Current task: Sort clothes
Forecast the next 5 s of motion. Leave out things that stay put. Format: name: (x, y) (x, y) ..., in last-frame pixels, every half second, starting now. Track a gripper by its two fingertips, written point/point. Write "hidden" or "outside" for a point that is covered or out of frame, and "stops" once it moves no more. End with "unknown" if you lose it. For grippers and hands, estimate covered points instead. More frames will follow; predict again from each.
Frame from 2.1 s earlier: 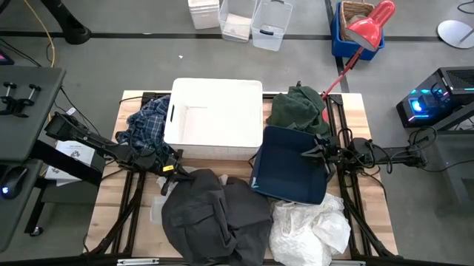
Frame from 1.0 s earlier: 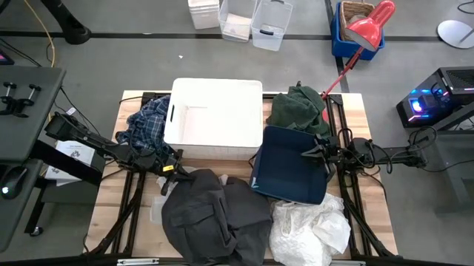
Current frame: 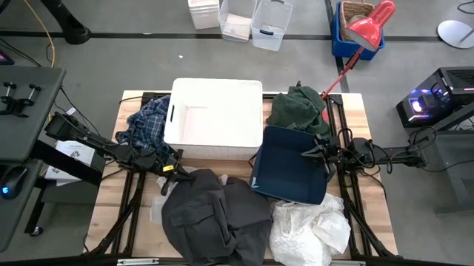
white lace garment: (309, 231) (309, 231) (309, 231) (309, 231) (309, 231) (309, 231) (308, 231) (303, 223) (297, 164) (299, 160) (296, 164)
robot's right gripper: (300, 155)/(300, 155) (321, 141)/(321, 141) (322, 191)/(322, 191) (329, 258)/(330, 251) (309, 243)/(318, 233) (305, 244)/(313, 234) (306, 239)/(307, 238) (310, 231)/(310, 230) (318, 143)/(318, 142) (317, 140)/(318, 139) (314, 159)/(314, 158)

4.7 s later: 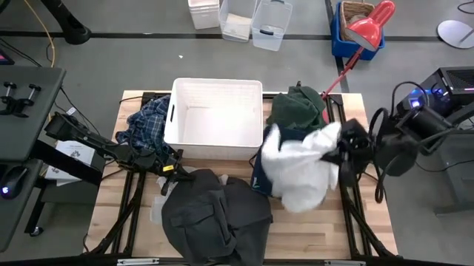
robot's right gripper: (318, 156)/(318, 155) (310, 147)/(311, 147) (314, 155)/(315, 154) (305, 160)/(314, 153) (300, 164)/(309, 155) (287, 168)/(293, 159) (286, 167)/(292, 158) (278, 161)/(284, 152) (271, 149)/(277, 142) (270, 142)/(276, 137) (270, 143)/(276, 138)

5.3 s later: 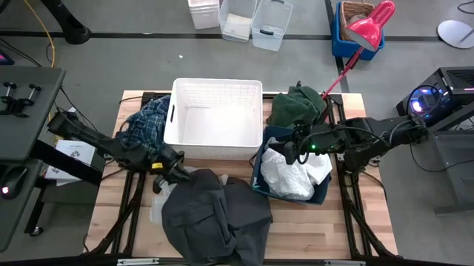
white shirt: (187, 198) (187, 198) (187, 198) (187, 198) (187, 197) (191, 172) (209, 159) (227, 147) (241, 142) (256, 137) (285, 124)
robot's left gripper: (193, 181)/(192, 183) (163, 184)/(164, 193) (160, 177)/(165, 185) (168, 184)/(171, 189) (172, 181)/(172, 181) (180, 154)/(180, 154) (215, 132)/(215, 132) (246, 111)/(246, 111) (263, 117)/(263, 117) (214, 80)/(218, 91) (184, 79)/(187, 95)
robot's right gripper: (270, 145)/(276, 139) (270, 149)/(276, 142) (272, 151)/(278, 142) (274, 153)/(279, 145) (274, 154)/(280, 145) (274, 154)/(280, 145) (265, 155)/(265, 144) (251, 154)/(252, 139) (234, 144)/(237, 132) (270, 123)/(270, 123) (331, 95)/(331, 95)

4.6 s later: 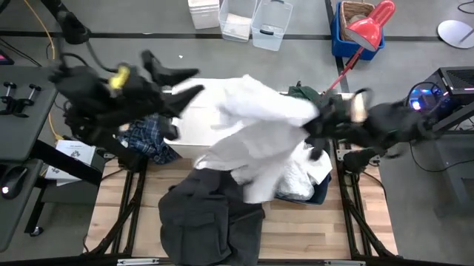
white shirt: (259, 136) (291, 121) (324, 104) (336, 105) (314, 137) (304, 155) (298, 162) (290, 165) (288, 168) (294, 172) (315, 180)
navy blue bin: (290, 165) (290, 165) (290, 165) (290, 165) (290, 165) (290, 165) (289, 165) (285, 165) (284, 166) (290, 168) (310, 174)
robot's left gripper: (199, 72)/(203, 86) (183, 77)/(186, 93) (184, 72)/(188, 87) (194, 74)/(198, 89) (194, 74)/(198, 89) (194, 76)/(198, 91) (194, 76)/(198, 91) (194, 76)/(198, 91) (195, 77)/(200, 92) stops
robot's right gripper: (288, 114)/(288, 114) (344, 85)/(344, 85) (377, 52)/(377, 51) (383, 51)/(383, 51) (334, 118)/(334, 117) (316, 127)/(316, 127) (312, 140)/(312, 140) (299, 166)/(299, 166) (284, 159)/(284, 159) (287, 178)/(287, 178) (314, 187)/(314, 187)

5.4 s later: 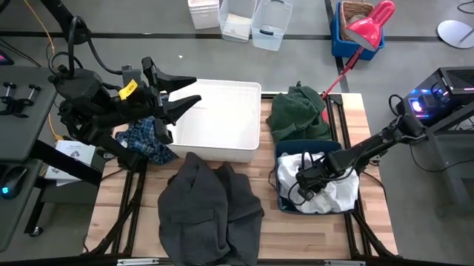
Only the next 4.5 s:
dark gray garment: (210, 213) (210, 213) (210, 213) (210, 213) (210, 213) (210, 213) (210, 212) (210, 212) (214, 206) (230, 183)
robot's left gripper: (196, 80)/(201, 95) (197, 82)/(202, 97) (198, 84)/(202, 99) (213, 139)/(211, 154) (212, 195)/(210, 209) (208, 211)/(205, 223) (216, 209)/(210, 218) (219, 210)/(214, 217) (221, 209)/(221, 209) (191, 93)/(191, 94)
robot's right gripper: (312, 189)/(313, 188) (318, 186)/(322, 180) (320, 178)/(325, 171) (305, 167)/(310, 160) (299, 165)/(302, 157) stops

